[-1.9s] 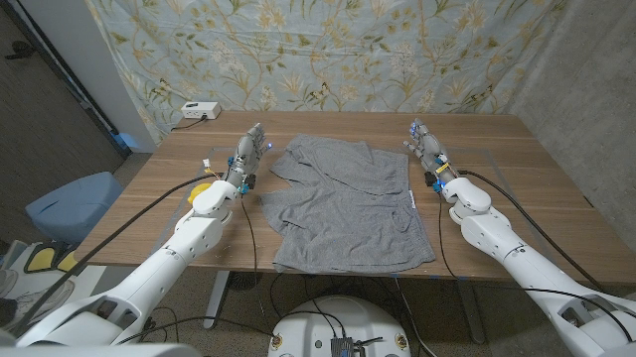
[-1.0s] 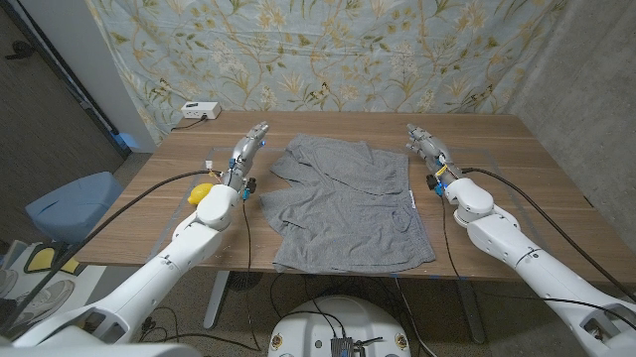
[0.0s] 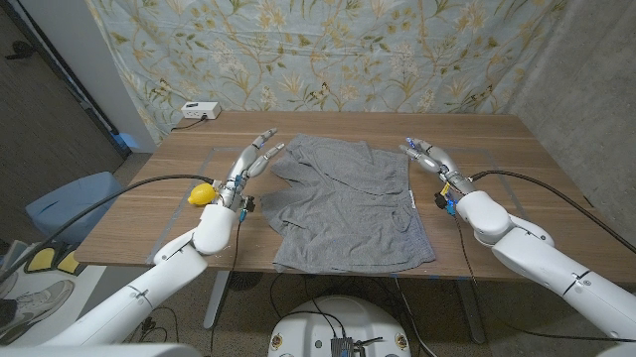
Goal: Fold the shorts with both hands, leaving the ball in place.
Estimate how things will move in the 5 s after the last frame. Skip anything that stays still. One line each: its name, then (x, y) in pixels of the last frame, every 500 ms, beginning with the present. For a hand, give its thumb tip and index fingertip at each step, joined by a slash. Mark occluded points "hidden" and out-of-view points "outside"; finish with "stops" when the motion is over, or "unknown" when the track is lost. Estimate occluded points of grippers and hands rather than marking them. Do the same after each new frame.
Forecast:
left robot hand: (284, 145)/(276, 130) (291, 158)/(281, 139) (297, 173)/(287, 151) (301, 190)/(293, 165) (305, 207)/(300, 179) (306, 225)/(303, 192) (295, 244)/(303, 207) (293, 257)/(304, 226) (291, 258)/(302, 230) (289, 244)/(295, 230) (293, 232)/(293, 219)
right robot hand: (400, 147)/(407, 139) (404, 163)/(407, 150) (407, 180)/(408, 164) (409, 197)/(410, 178) (411, 215)/(413, 193) (410, 234)/(415, 209) (410, 250)/(414, 222) (410, 259)/(409, 230) (411, 256)/(405, 240) (413, 249)/(410, 233) (413, 237)/(411, 221)

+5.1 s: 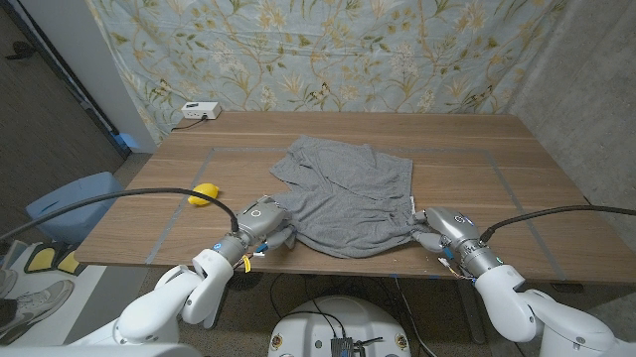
grey shorts: (348, 200) (348, 188) (345, 178) (342, 170) (339, 162) (338, 157) (338, 153) (338, 152) (338, 154) (339, 157) (339, 160)
left robot hand: (294, 230)/(293, 217) (290, 203)/(289, 190) (278, 176)/(276, 164) (275, 155)/(274, 142) (272, 134)/(271, 121) (277, 122)/(275, 110) (281, 114)/(279, 103) (284, 113)/(281, 102) (286, 117)/(284, 107) (288, 122)/(286, 113) (289, 129)/(288, 118)
right robot hand: (412, 234)/(411, 218) (422, 213)/(418, 200) (432, 193)/(428, 180) (430, 177)/(426, 164) (427, 161)/(423, 148) (420, 150)/(418, 138) (416, 143)/(413, 131) (411, 139)/(408, 128) (405, 139)/(402, 128) (399, 141)/(396, 130) (394, 143)/(390, 133)

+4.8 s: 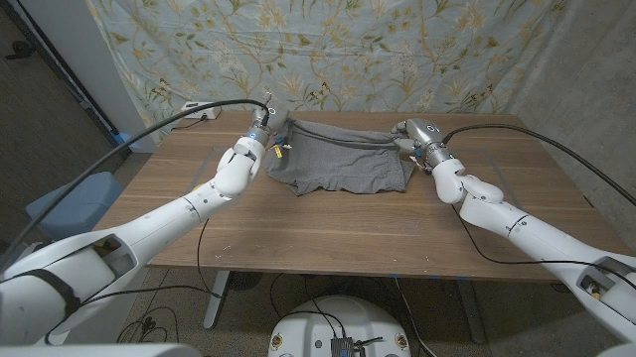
grey shorts: (339, 159) (339, 162) (339, 164) (339, 166) (338, 166) (338, 166) (337, 166) (336, 166) (335, 166) (331, 165) (325, 164)
left robot hand: (289, 125)/(288, 116) (288, 134)/(288, 120) (286, 141)/(284, 119) (288, 142)/(285, 118) (295, 140)/(291, 123) (297, 149)/(294, 132) (299, 156)/(297, 142) (302, 160)/(299, 149) (303, 161)/(301, 152) stops
right robot hand: (396, 142)/(393, 131) (391, 146)/(387, 136) (391, 149)/(387, 138) (393, 155)/(390, 142) (396, 167)/(392, 150) (393, 178)/(390, 159) (389, 187)/(385, 166) (385, 190)/(379, 169) (383, 184)/(375, 169) (377, 173)/(371, 161) (370, 162)/(366, 152)

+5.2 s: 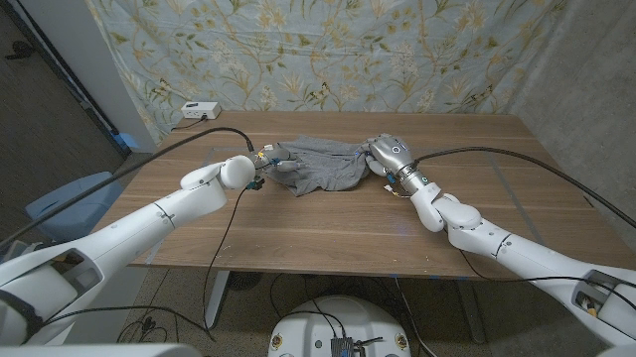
grey shorts: (323, 164) (318, 163) (314, 162) (309, 161) (303, 161) (298, 162) (294, 164) (291, 166) stops
left robot hand: (303, 165)/(298, 156) (303, 165)/(296, 156) (302, 165)/(295, 156) (302, 164)/(294, 155) (301, 163)/(293, 154) (298, 163)/(291, 153) (293, 162)/(286, 151) (280, 158)/(274, 146) (259, 147)/(253, 136) (237, 135)/(233, 126) (229, 123)/(224, 113)
right robot hand: (367, 158)/(364, 148) (354, 149)/(349, 140) (341, 140)/(335, 132) (326, 135)/(319, 126) (310, 133)/(303, 123) (294, 137)/(287, 128) (284, 143)/(277, 134) (280, 147)/(274, 138) (277, 151)/(270, 142) (273, 155)/(266, 147) (270, 160)/(255, 151)

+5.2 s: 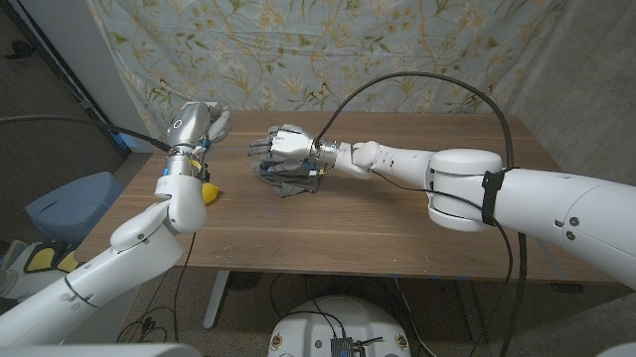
left robot hand: (229, 117)/(224, 107) (240, 112)/(230, 108) (248, 111)/(236, 108) (253, 111)/(240, 109) (254, 112)/(241, 110) (253, 113)/(241, 113) (253, 116)/(241, 116) (251, 127)/(243, 123) (256, 135)/(241, 123) (262, 142)/(238, 121) (266, 144)/(251, 124)
right robot hand: (269, 163)/(248, 153) (286, 144)/(265, 126) (307, 142)/(296, 116) (302, 145)/(291, 120) (295, 147)/(286, 127) (297, 149)/(291, 136) (297, 148)/(294, 140) (291, 138)/(288, 131) (282, 131)/(279, 124) (273, 124)/(270, 117) (272, 126)/(269, 119)

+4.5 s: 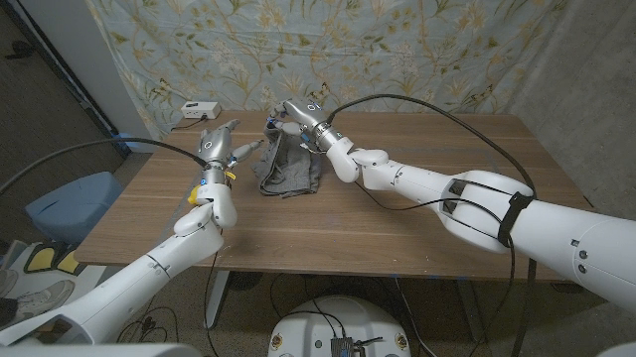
left robot hand: (262, 142)/(238, 121) (266, 144)/(251, 124) (268, 144)/(261, 127) (268, 137)/(263, 125) (266, 130)/(263, 122) (262, 126)/(259, 117) (259, 122)/(256, 112) (254, 117)/(248, 107) (249, 113)/(236, 103) (255, 106)/(240, 97) (267, 100)/(257, 92)
right robot hand: (273, 124)/(270, 117) (272, 126)/(269, 119) (271, 127)/(267, 120) (272, 127)/(268, 121) (276, 124)/(272, 118) (284, 118)/(280, 110) (292, 111)/(288, 102) (299, 106)/(296, 98) (306, 103)/(304, 95) (315, 97)/(315, 89) (330, 91)/(332, 84)

